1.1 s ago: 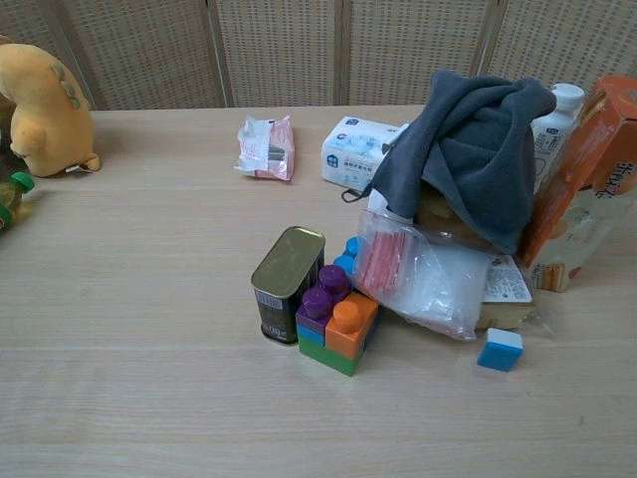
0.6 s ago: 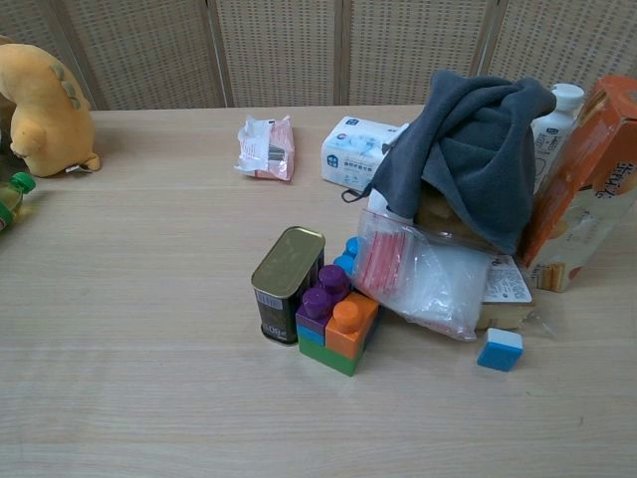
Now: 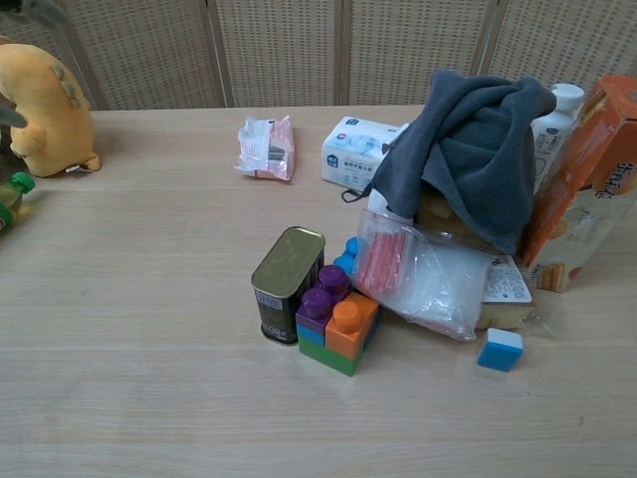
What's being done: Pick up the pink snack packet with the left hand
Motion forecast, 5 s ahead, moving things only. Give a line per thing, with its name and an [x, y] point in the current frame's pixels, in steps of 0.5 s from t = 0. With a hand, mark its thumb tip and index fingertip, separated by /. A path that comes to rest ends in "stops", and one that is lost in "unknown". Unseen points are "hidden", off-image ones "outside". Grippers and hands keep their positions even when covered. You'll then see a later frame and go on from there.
pink snack packet: [266, 148] [266, 148] [266, 148] [269, 150] [279, 155] [279, 194] [244, 217] [244, 217] [244, 217] [245, 217] [244, 210]
silver robot hand: [24, 123]/[64, 22] [149, 125]/[189, 46] [207, 159]/[246, 92] [243, 189]/[278, 124] [263, 220]/[294, 154] [245, 262]/[294, 199] [195, 253]/[260, 191] [169, 216]/[254, 161] [162, 204]/[263, 172] [197, 224]/[290, 202] [214, 228]/[287, 209]

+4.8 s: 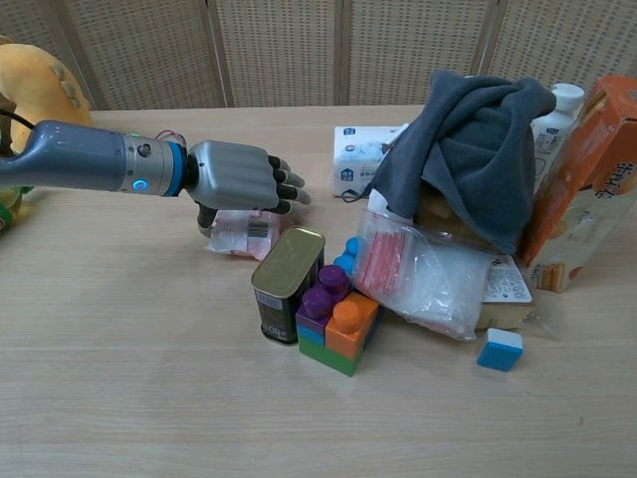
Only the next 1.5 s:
pink snack packet: [246, 217] [242, 199] [234, 114] [191, 2]
silver robot hand: [213, 237]/[298, 216] [216, 214]/[271, 197] [214, 160]/[273, 134] outside

